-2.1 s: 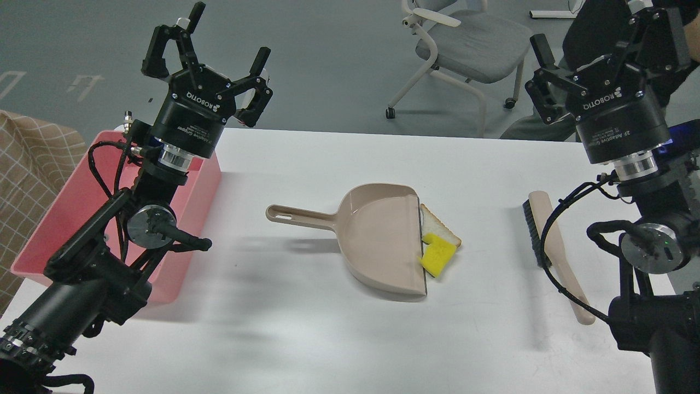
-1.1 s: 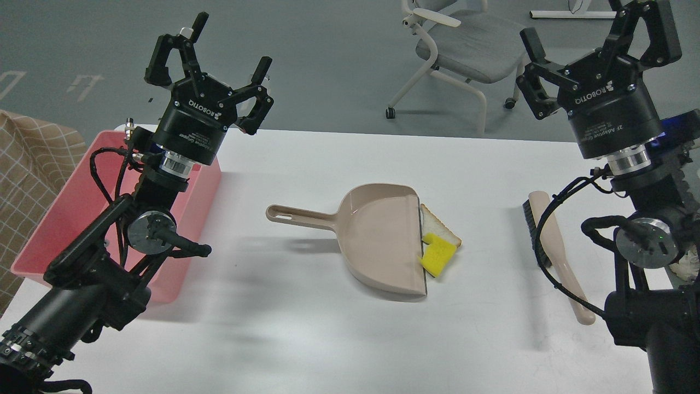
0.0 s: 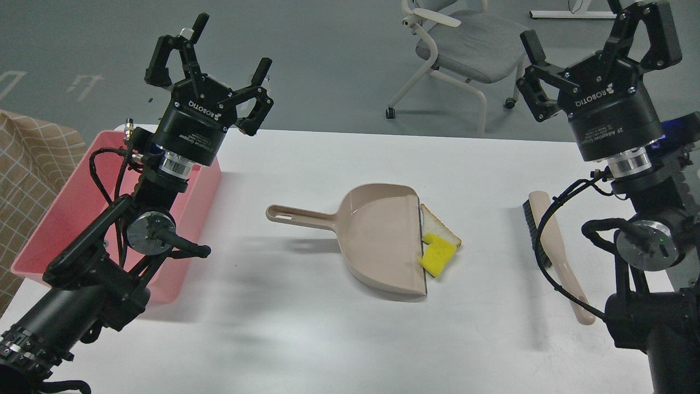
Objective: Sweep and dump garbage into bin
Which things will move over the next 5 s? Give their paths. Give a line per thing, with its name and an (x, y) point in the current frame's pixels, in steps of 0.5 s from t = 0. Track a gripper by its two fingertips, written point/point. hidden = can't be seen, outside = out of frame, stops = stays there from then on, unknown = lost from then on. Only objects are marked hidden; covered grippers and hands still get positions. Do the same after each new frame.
robot's left gripper: (208, 16)/(267, 56) (244, 13)/(286, 60) (276, 104)/(286, 142) (276, 170)/(282, 203) (285, 202)/(288, 233) (283, 215)/(280, 244) (300, 211)/(297, 240) (306, 209)/(300, 237) (307, 194)/(301, 221) (312, 196)/(307, 213) (310, 200)/(306, 212)
robot's right gripper: outside/(532, 28) outside/(531, 32) outside/(532, 42) (608, 3)/(535, 50) (608, 7)/(536, 54) (610, 7)/(537, 54) (611, 8)/(538, 54) (621, 11)/(547, 56) stops

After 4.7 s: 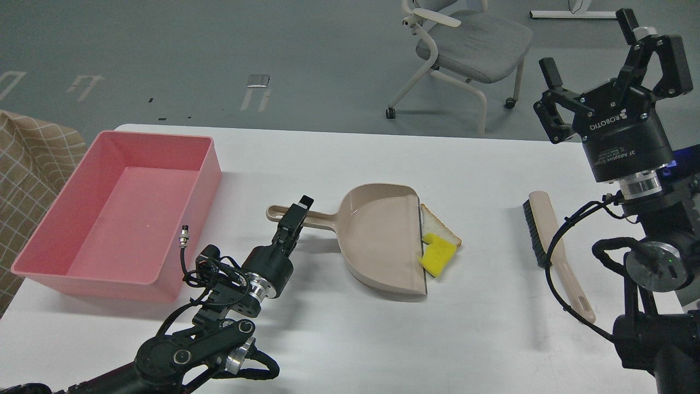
robot's left gripper: (311, 198)/(306, 215) (313, 206)/(310, 215) (314, 208)/(312, 216) (315, 206)/(312, 213) (313, 204)/(311, 212) (315, 203)/(312, 211) (315, 203)/(313, 211) (316, 202)/(314, 209) stops
robot's right gripper: (626, 11)/(551, 56) (625, 12)/(550, 57) (624, 16)/(550, 60) (623, 20)/(550, 64) (596, 74)/(559, 118) (634, 75)/(612, 117) (690, 57)/(652, 97) (663, 98)/(681, 121) (592, 204)/(632, 203) (558, 240)/(596, 238) (557, 268)/(595, 269)

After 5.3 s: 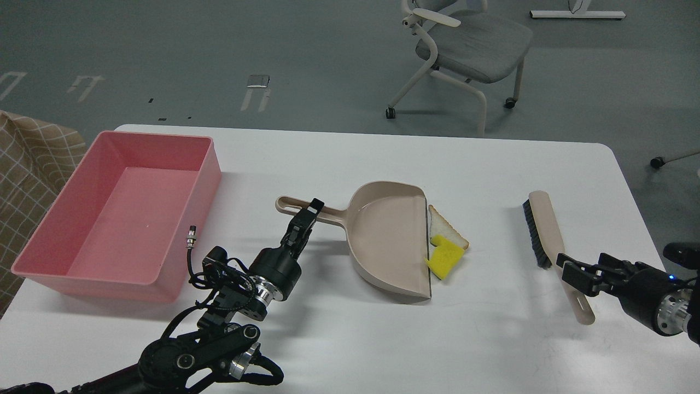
beige hand brush: (552, 247) (552, 247) (552, 247) (552, 247) (552, 247) (549, 248) (546, 249) (538, 248) (523, 240) (508, 249) (484, 256)
robot's right gripper: (557, 257)/(596, 257) (555, 248)/(594, 245) (546, 263)/(584, 261) (544, 273)/(580, 271) (537, 281)/(572, 280) (540, 281)/(562, 281) (548, 279)/(558, 279) (551, 279)/(552, 279) (532, 268)/(532, 268) (517, 288)/(517, 288) (489, 298)/(489, 298)

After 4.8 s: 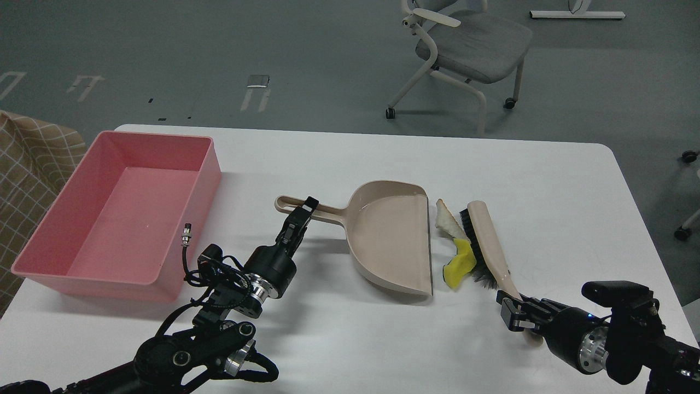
beige dustpan: (377, 231) (373, 230) (368, 229) (364, 229) (357, 211) (351, 189) (343, 167) (313, 147) (280, 153) (248, 149) (213, 142)
beige hand brush: (495, 262) (458, 243) (439, 204) (422, 166) (457, 162) (490, 167) (521, 171) (520, 174) (521, 177) (522, 181) (523, 186)
triangular bread slice: (448, 222) (431, 216) (405, 210) (380, 204) (374, 187) (367, 166) (358, 145) (333, 124) (310, 130) (282, 127) (250, 120)
yellow sponge piece: (459, 264) (430, 262) (415, 263) (400, 264) (395, 244) (390, 221) (383, 198) (354, 180) (322, 189) (290, 180) (251, 168)
robot's left gripper: (317, 200)/(314, 206) (315, 200)/(313, 206) (311, 198)/(309, 205) (303, 199)/(302, 202) (301, 196)/(300, 199) (300, 172)/(300, 175) (279, 146)/(278, 149) (239, 121)/(239, 125) (217, 128)/(217, 132) (175, 118)/(176, 123) (136, 116)/(139, 120)
robot's right gripper: (501, 298)/(501, 298) (463, 281)/(463, 281) (403, 258)/(403, 258) (424, 203)/(424, 203) (479, 186)/(479, 186) (505, 195)/(505, 195) (517, 207)/(517, 207) (516, 209)/(516, 209) (518, 213)/(518, 213) (517, 217)/(517, 217) (520, 222)/(520, 222)

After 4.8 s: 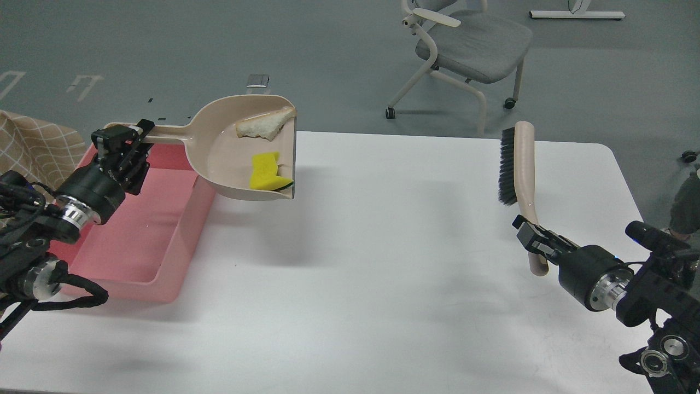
beige dustpan: (229, 144) (187, 137) (132, 123) (94, 108) (100, 107) (112, 110) (109, 108) (82, 109) (50, 119) (41, 132) (38, 141)
triangular bread slice: (265, 123) (225, 115) (173, 101) (138, 87) (148, 89) (160, 93) (157, 91) (133, 95) (103, 108) (94, 124) (92, 136)
yellow sponge piece: (268, 172) (222, 163) (161, 148) (119, 134) (124, 137) (135, 141) (134, 139) (113, 143) (86, 154) (81, 168) (122, 202)
robot's left gripper: (155, 126)/(157, 130) (101, 112)/(104, 117) (42, 117)/(45, 122) outside (8, 80)/(11, 86) (20, 80)/(23, 86) (8, 68)/(11, 74) outside outside outside outside

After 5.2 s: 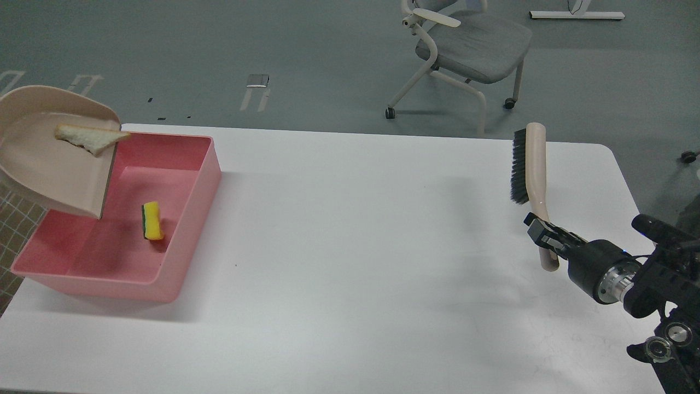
beige dustpan: (37, 142) (25, 130) (26, 86) (104, 79) (222, 89) (305, 153) (350, 196) (362, 206) (371, 213) (366, 214) (365, 218)
beige hand brush: (534, 185) (536, 187) (537, 186) (536, 178) (534, 174) (531, 178) (528, 194) (523, 218) (522, 236) (533, 238) (535, 242)
triangular bread slice: (91, 138) (138, 195) (174, 224) stops
robot's left gripper: outside outside outside outside/(2, 35) (131, 28)/(136, 36) (241, 122)/(241, 128) (293, 150)/(292, 155) (312, 175)/(311, 180) (313, 173)/(311, 180) (310, 177)/(308, 184) (309, 175)/(301, 199)
robot's right gripper: (531, 219)/(531, 219) (533, 220)/(533, 220) (535, 220)/(535, 220) (533, 213)/(533, 213) (531, 208)/(531, 208) (527, 213)/(527, 213) (527, 222)/(527, 222) (513, 252)/(513, 252) (522, 268)/(522, 268) (535, 269)/(535, 269) (534, 274)/(537, 274)

